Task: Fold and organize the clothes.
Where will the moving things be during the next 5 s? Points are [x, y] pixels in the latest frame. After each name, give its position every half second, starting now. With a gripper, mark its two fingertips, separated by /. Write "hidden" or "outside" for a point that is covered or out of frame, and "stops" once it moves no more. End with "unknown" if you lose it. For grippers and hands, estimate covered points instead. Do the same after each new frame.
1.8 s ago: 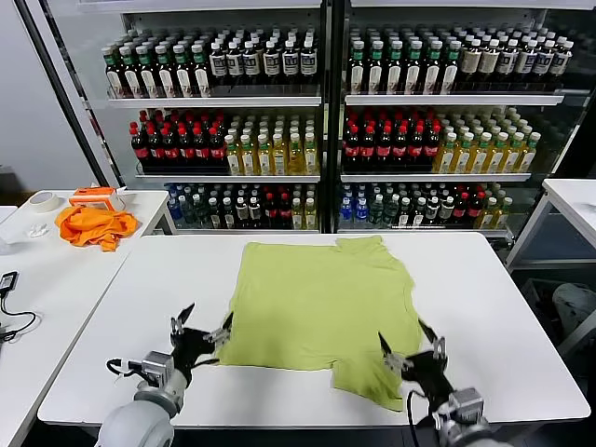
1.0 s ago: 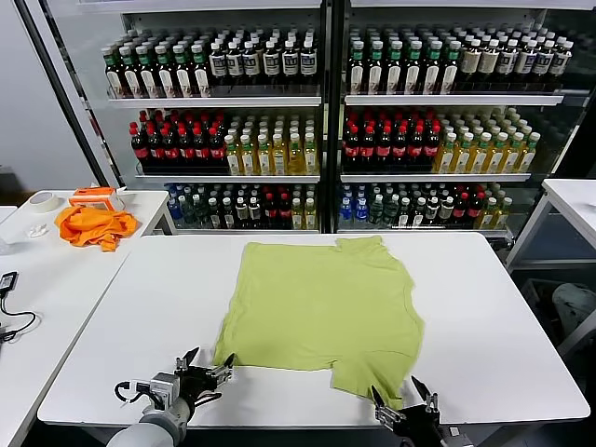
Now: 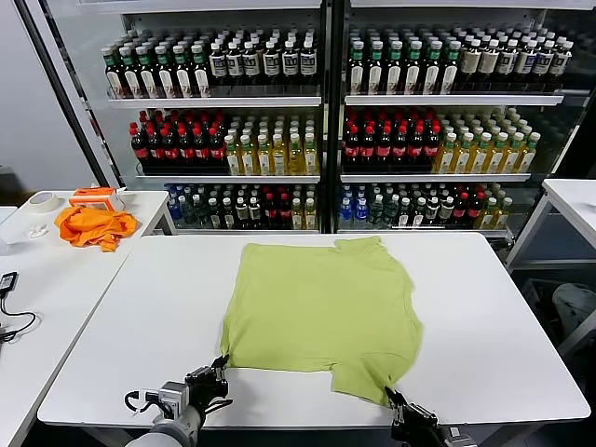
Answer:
lime green T-shirt: [323, 313] [320, 321] [318, 328] [317, 332] [317, 332] [316, 332] [314, 327] [315, 306] [315, 302] stops
robot's left gripper: [223, 360]/[225, 361] [213, 370]/[215, 370] [208, 379]/[210, 379] [211, 381]/[213, 381] [215, 382]/[217, 383] [215, 381]/[217, 381] [206, 364]/[208, 364] [211, 331]/[213, 332] [225, 310]/[227, 310] [223, 299]/[225, 299] [207, 301]/[227, 303]
robot's right gripper: [392, 390]/[389, 390] [397, 397]/[394, 398] [405, 392]/[394, 395] [412, 391]/[381, 397] [396, 397]/[385, 399] [392, 397]/[390, 397] [395, 358]/[393, 358] [395, 324]/[393, 324] [390, 317]/[388, 317] [393, 315]/[384, 316] [415, 324]/[385, 328]

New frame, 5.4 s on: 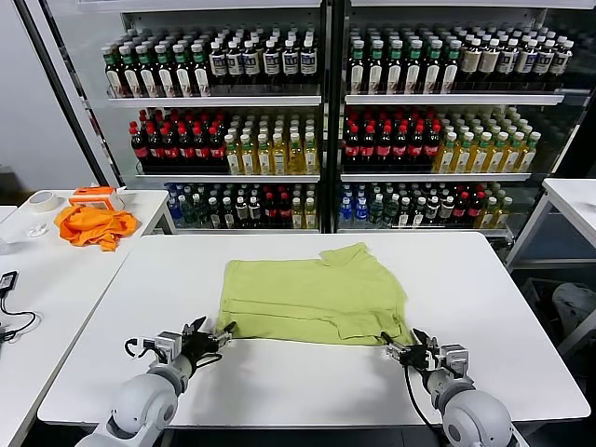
lime green T-shirt: [315, 300] [315, 300] [315, 310] [312, 336] [313, 340] [313, 343] [313, 343] [313, 343] [313, 342] [311, 344] [310, 348]
robot's left gripper: [206, 320]/[232, 324] [222, 331]/[230, 332] [221, 340]/[223, 341] [207, 363]/[209, 364] [191, 353]/[211, 359] [193, 313]/[227, 321] [203, 290]/[234, 296] [199, 287]/[229, 292] [212, 292]/[233, 296] [222, 291]/[225, 291] [222, 292]/[223, 293]
robot's right gripper: [412, 333]/[388, 335] [402, 335]/[397, 335] [410, 354]/[407, 354] [414, 382]/[407, 383] [435, 345]/[404, 352] [417, 289]/[381, 292] [390, 272]/[359, 273] [378, 274]/[349, 274] [365, 277]/[352, 277] [362, 273]/[360, 273] [374, 282]/[372, 282]

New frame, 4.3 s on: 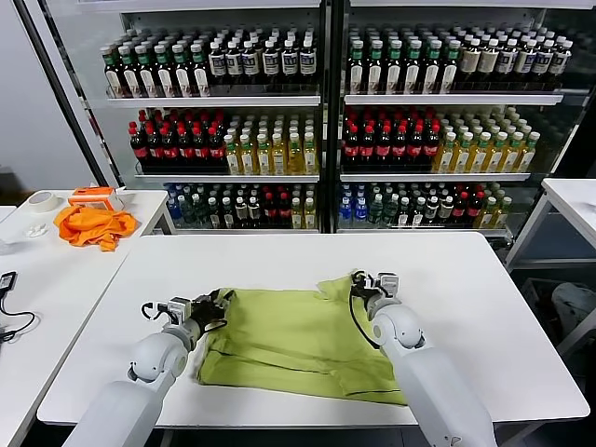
lime green T-shirt: [312, 342] [311, 346] [309, 350] [308, 355] [309, 355] [309, 355] [309, 355] [298, 353] [244, 348] [254, 347] [267, 346]
robot's left gripper: [220, 293]/[230, 295] [220, 289]/[222, 289] [221, 301]/[222, 301] [221, 320]/[223, 320] [213, 318]/[224, 320] [204, 334]/[234, 335] [213, 337]/[227, 336] [205, 328]/[207, 328] [134, 311]/[136, 311] [217, 317]/[219, 317] [269, 314]/[271, 314]
robot's right gripper: [360, 276]/[357, 276] [371, 270]/[369, 270] [375, 298]/[373, 298] [377, 317]/[375, 318] [388, 326]/[372, 329] [401, 330]/[363, 336] [401, 333]/[361, 340] [403, 329]/[363, 336] [400, 325]/[360, 332] [408, 328]/[369, 334] [419, 324]/[379, 330]

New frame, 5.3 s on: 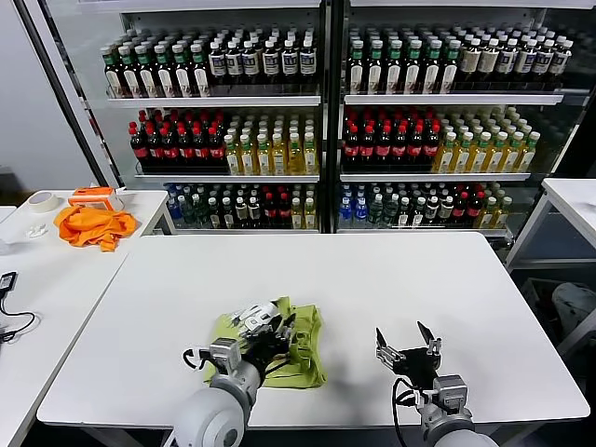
lime green T-shirt: [268, 346] [270, 347] [270, 347] [266, 343] [226, 335] [133, 313] [187, 322] [227, 330] [244, 335] [250, 338] [250, 338]
robot's left gripper: [283, 315]/[292, 315] [239, 308]/[270, 309] [201, 334]/[237, 336] [215, 339]/[234, 340] [200, 324]/[203, 324] [96, 286]/[99, 286] [194, 302]/[197, 303] [251, 295]/[259, 296] [239, 269]/[270, 270] [182, 267]/[222, 271] [173, 276]/[213, 281]
robot's right gripper: [418, 323]/[378, 329] [415, 323]/[376, 329] [416, 324]/[377, 330] [415, 324]/[376, 330] [416, 322]/[377, 328] [411, 320]/[373, 326] [414, 318]/[374, 324] [417, 313]/[377, 319] [407, 312]/[368, 317] [352, 318]/[316, 325] [317, 319]/[289, 323]

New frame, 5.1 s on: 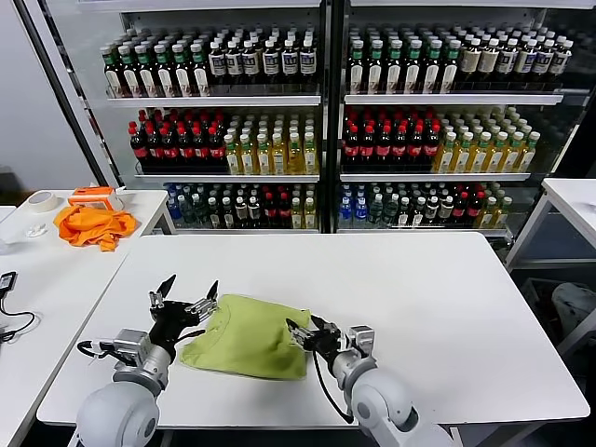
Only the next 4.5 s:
lime green T-shirt: [250, 338] [250, 337] [279, 329] [306, 318] [322, 312] stops
robot's left gripper: [174, 277]/[214, 282] [181, 280]/[220, 284] [182, 284]/[221, 288] [184, 288]/[223, 291] [184, 289]/[223, 292] [185, 287]/[223, 291] [197, 274]/[235, 281] [208, 264]/[245, 273] [210, 259]/[246, 267] [206, 260]/[243, 269]
robot's right gripper: [312, 318]/[287, 321] [299, 313]/[294, 314] [324, 302]/[322, 303] [350, 286]/[348, 287] [360, 277]/[354, 279] [385, 267]/[362, 272] [430, 255]/[396, 260] [462, 253]/[424, 258] [470, 256]/[430, 262] [464, 263]/[424, 271]

